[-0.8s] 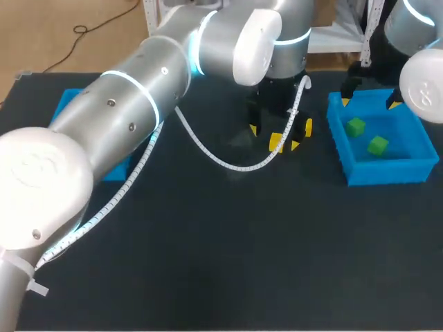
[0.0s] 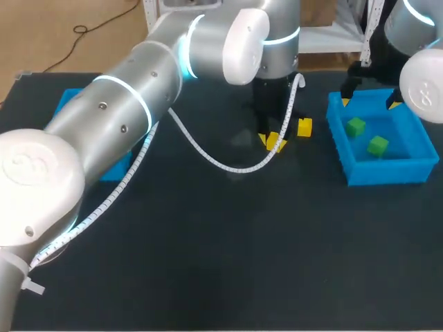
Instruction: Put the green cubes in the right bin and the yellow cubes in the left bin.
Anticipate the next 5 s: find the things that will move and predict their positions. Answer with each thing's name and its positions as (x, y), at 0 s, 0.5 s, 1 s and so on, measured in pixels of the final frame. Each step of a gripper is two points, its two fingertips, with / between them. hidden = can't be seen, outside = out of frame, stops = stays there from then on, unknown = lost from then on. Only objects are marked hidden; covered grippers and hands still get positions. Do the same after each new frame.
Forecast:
yellow cube: (275, 142) (229, 76) (117, 109) (94, 146) (96, 160) (96, 160) (96, 160) hidden hidden hidden hidden
yellow cube: (305, 127) (305, 127) (305, 127) (305, 127) (305, 127) (305, 127) (305, 127) (305, 127) (305, 127) (304, 127) (291, 111)
robot's left gripper: (267, 141)/(279, 144) (218, 75)/(231, 78) (105, 111)/(119, 113) (71, 131)/(102, 134) (138, 85)/(176, 94) (236, 85)/(265, 105) (280, 101)/(296, 124) (293, 107)/(297, 135) (303, 108)/(306, 135) (304, 113)/(307, 138) (294, 112)/(296, 121)

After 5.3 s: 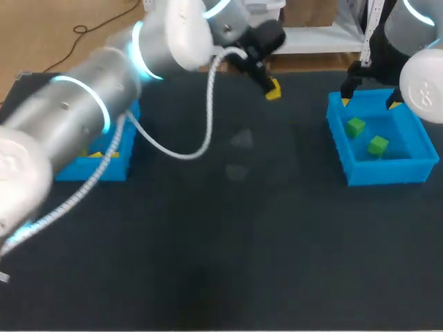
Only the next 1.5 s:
yellow cube: (273, 89) (187, 70) (118, 81) (91, 115)
robot's left gripper: (267, 84)/(271, 91) (186, 65)/(193, 69) (103, 91)/(113, 94) (73, 122)/(85, 126)

